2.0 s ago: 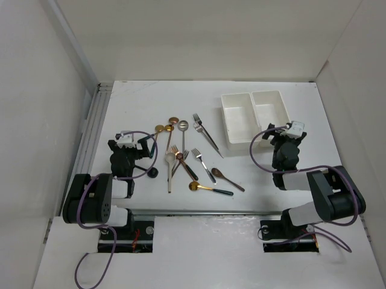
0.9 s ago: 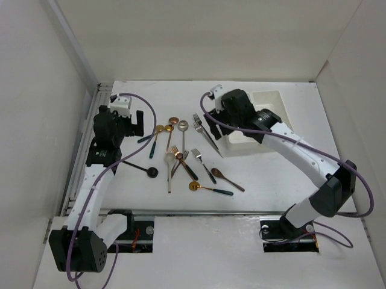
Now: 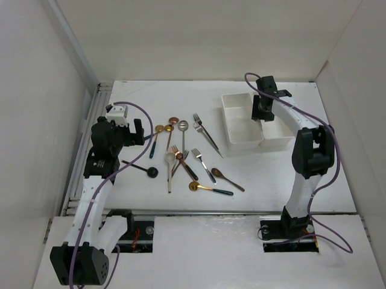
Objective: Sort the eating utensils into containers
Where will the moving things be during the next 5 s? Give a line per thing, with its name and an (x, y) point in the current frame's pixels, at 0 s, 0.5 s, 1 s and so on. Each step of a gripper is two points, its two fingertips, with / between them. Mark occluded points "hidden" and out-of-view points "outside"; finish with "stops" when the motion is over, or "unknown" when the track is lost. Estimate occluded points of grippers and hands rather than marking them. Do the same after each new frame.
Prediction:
white rectangular bin: (242, 121) (245, 116) stops
slim silver fork: (207, 140) (207, 140) (207, 140) (207, 140) (207, 140) (207, 140) (207, 140) (204, 114) (268, 84) (274, 109) (270, 117)
left gripper: (102, 118)/(138, 120) (102, 119)/(137, 121) (102, 121)/(137, 122) (103, 123)/(138, 124) (103, 124)/(138, 125) (102, 126)/(137, 126) (101, 126)/(136, 126) (102, 126)/(136, 126) (103, 125)/(137, 124) (109, 120)/(138, 120) (119, 122)/(143, 124)
right gripper: (254, 119)/(271, 120) (259, 117)/(264, 117) (260, 114)/(266, 115) (249, 106)/(270, 107) (204, 142)/(216, 136) (202, 139)/(212, 134) (203, 136)/(207, 134) (202, 112)/(206, 111) (267, 79)/(271, 79) (271, 101)/(276, 101) (264, 102)/(283, 102)

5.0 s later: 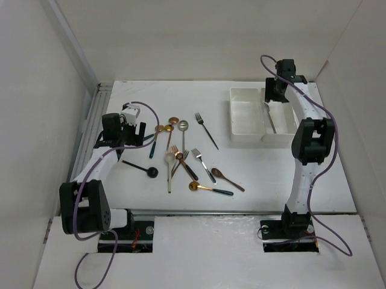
gold spoon with green handle: (156, 134) (156, 134) (156, 134) (150, 131) hidden hidden (185, 101) (191, 99) (196, 96) (205, 92) (247, 103)
gold spoon with green handle: (156, 141) (156, 141) (156, 141) (152, 139) (147, 131) (152, 131) stops
left gripper: (118, 121)/(143, 123) (132, 135)/(150, 131) (138, 139)/(147, 141) (138, 136)/(144, 138) (136, 127)/(140, 129) (138, 119)/(142, 120) (170, 111)/(173, 110) (184, 109)/(187, 107) (187, 105)/(191, 105) (182, 86)/(196, 108) (150, 89)/(171, 85)
right gripper: (267, 101)/(285, 102) (196, 117)/(214, 113) (203, 119)/(220, 116) (204, 118)/(221, 115) (204, 117)/(221, 115) (205, 117)/(221, 115) (190, 98)/(204, 105) (189, 93)/(200, 100) (194, 96)/(199, 101) (200, 95)/(203, 97) (244, 103)/(249, 104)

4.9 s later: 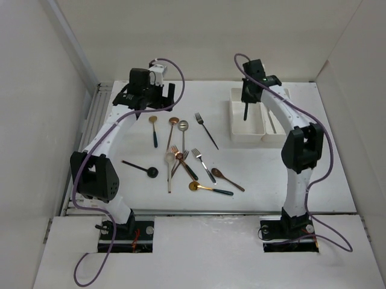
gold spoon with green handle: (247, 101) (246, 115) (238, 119) stops
gold spoon with green handle: (154, 131) (154, 131) (154, 131) (156, 131) (154, 129) (166, 79) (176, 84) (180, 83) (203, 82) (252, 106) (251, 118)
left gripper: (151, 89)/(172, 85) (141, 91)/(162, 89) (146, 122)/(164, 124) (154, 132)/(159, 132) (151, 129)/(156, 130) (164, 85)/(168, 82) (175, 89)/(178, 86) (178, 89)/(181, 86) (168, 67)/(184, 90) (150, 93)/(167, 89) (157, 126)/(175, 131)
right gripper: (244, 102)/(249, 102) (244, 117)/(249, 118) (240, 115)/(255, 115) (243, 108)/(260, 108) (244, 104)/(262, 104) (184, 91)/(199, 101) (171, 96)/(185, 102) (171, 99)/(182, 104) (196, 96)/(203, 100) (249, 117)/(254, 118) (243, 124)/(259, 123)

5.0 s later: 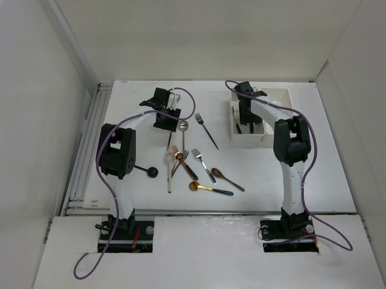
long copper spoon: (171, 134) (170, 134) (169, 117) (176, 90) (181, 94) (190, 95) (229, 95) (250, 115) (247, 116) stops
left gripper: (156, 126)/(175, 131) (165, 126)/(174, 128) (167, 109)/(172, 109) (175, 85)/(179, 82) (180, 87)/(183, 84) (181, 85)/(186, 85) (174, 64)/(188, 88) (172, 73)/(185, 95) (170, 105)/(188, 117) (170, 131)/(189, 136) (181, 134)/(189, 136)
right gripper: (242, 124)/(259, 123) (245, 114)/(261, 113) (232, 105)/(248, 105) (188, 98)/(200, 106) (179, 99)/(190, 105) (181, 101)/(189, 104) (226, 101)/(231, 103) (247, 115)/(253, 116) (245, 110)/(257, 111) (246, 108)/(262, 108) (248, 107)/(266, 108)

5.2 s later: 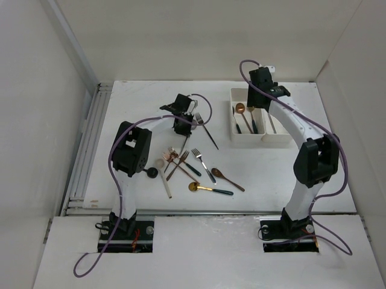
black fork: (206, 130) (206, 130) (206, 130) (206, 130) (206, 130) (206, 130) (206, 130) (206, 130) (207, 130) (230, 88) (288, 82)
silver spoon: (187, 137) (186, 110) (188, 93) (194, 91) (232, 94) (250, 116) stops
left gripper: (185, 134)/(189, 135) (185, 108)/(190, 107) (188, 92)/(192, 90) (190, 89)/(194, 89) (175, 70)/(189, 88) (138, 75)/(160, 74) (125, 73)/(159, 76) (122, 73)/(157, 77) (120, 73)/(154, 77) stops
right gripper: (249, 107)/(267, 108) (217, 104)/(230, 110) (192, 103)/(201, 109) (187, 103)/(194, 106) (227, 103)/(232, 106) (247, 119)/(252, 119) (236, 111)/(253, 111) (195, 128)/(213, 123) (204, 126)/(208, 125) (228, 87)/(233, 87) (284, 80)/(289, 81)

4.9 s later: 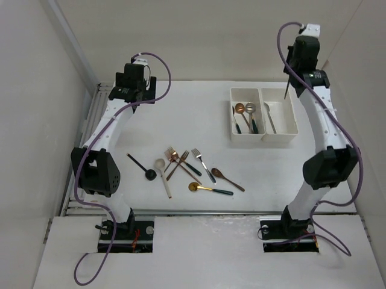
black fork: (290, 74) (277, 115) (270, 115) stops
wide-handled silver fork: (204, 166) (204, 166) (204, 166) (204, 166) (204, 166) (206, 153) (257, 94) (274, 111) (278, 120) stops
left gripper: (119, 74)/(153, 77) (119, 75)/(153, 79) (118, 76)/(153, 80) (116, 81)/(151, 84) (112, 79)/(148, 83) (112, 79)/(148, 82) (114, 80)/(149, 85) (118, 78)/(152, 83) (118, 78)/(152, 83) (118, 79)/(152, 84) (114, 78)/(150, 82)
right gripper: (286, 72)/(291, 73) (274, 110)/(281, 110) (255, 114)/(270, 113) (195, 158)/(210, 151) (198, 163)/(208, 158) (202, 149)/(207, 147) (255, 93)/(260, 94) (272, 108)/(277, 108) (263, 106)/(278, 106) (226, 159)/(242, 157) (224, 177)/(234, 173)

